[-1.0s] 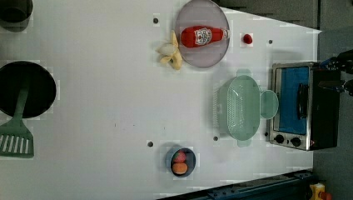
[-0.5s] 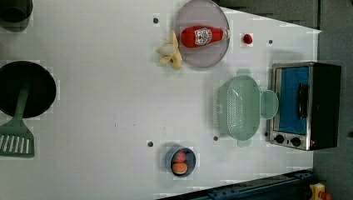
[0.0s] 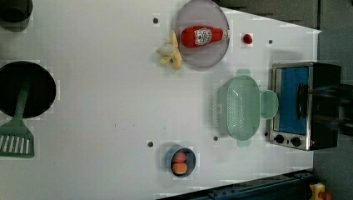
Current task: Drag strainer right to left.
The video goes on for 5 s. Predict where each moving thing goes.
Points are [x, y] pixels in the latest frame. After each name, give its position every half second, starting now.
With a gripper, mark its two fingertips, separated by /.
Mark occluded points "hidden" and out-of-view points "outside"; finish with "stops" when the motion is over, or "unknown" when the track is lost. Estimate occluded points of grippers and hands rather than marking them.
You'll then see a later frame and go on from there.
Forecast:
green oval strainer: [240, 108] [240, 108] [239, 108] [233, 107] [224, 108] [210, 109] [196, 110] [182, 110] [166, 109] [152, 109] [139, 107]
black robot gripper: [309, 92]/[312, 118] [229, 111]/[237, 132] [227, 93]/[227, 117] [219, 95]/[221, 119] [210, 96]/[212, 121] [193, 96]/[196, 122] [177, 96]/[179, 122] [161, 94]/[163, 122] [144, 92]/[147, 121] [129, 92]/[131, 122] [116, 93]/[119, 122]

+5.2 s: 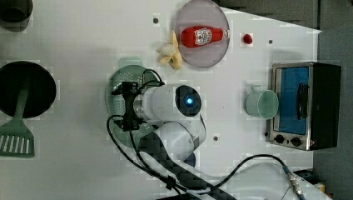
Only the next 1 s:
green oval strainer: [134, 106] [140, 110] [140, 110]
black robot gripper: [111, 93]/[114, 122] [157, 87]/[166, 115] [325, 52]/[328, 88]

